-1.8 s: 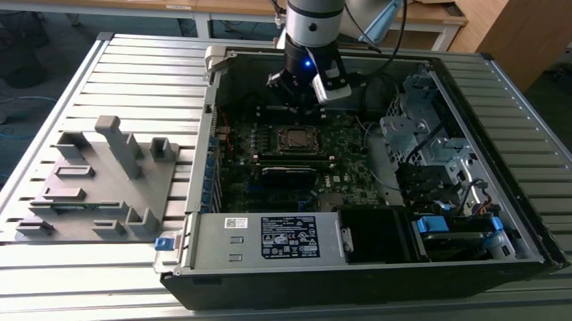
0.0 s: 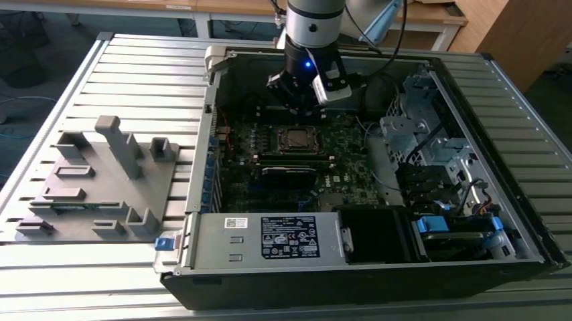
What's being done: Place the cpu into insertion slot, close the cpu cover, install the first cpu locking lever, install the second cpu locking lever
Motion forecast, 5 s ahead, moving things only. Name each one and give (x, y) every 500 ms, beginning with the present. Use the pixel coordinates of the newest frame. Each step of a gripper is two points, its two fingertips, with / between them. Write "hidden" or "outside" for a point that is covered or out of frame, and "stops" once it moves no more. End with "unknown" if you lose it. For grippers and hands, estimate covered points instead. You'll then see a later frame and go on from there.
gripper: (302, 122)/(302, 122) (303, 124)/(302, 124) (303, 127)/(303, 127) (304, 129)/(303, 129) (304, 131)/(304, 131) (304, 133)/(304, 133) (304, 134)/(304, 134) (304, 136)/(304, 136) (303, 138)/(303, 138) (301, 140)/(301, 140) (300, 141)/(300, 141)

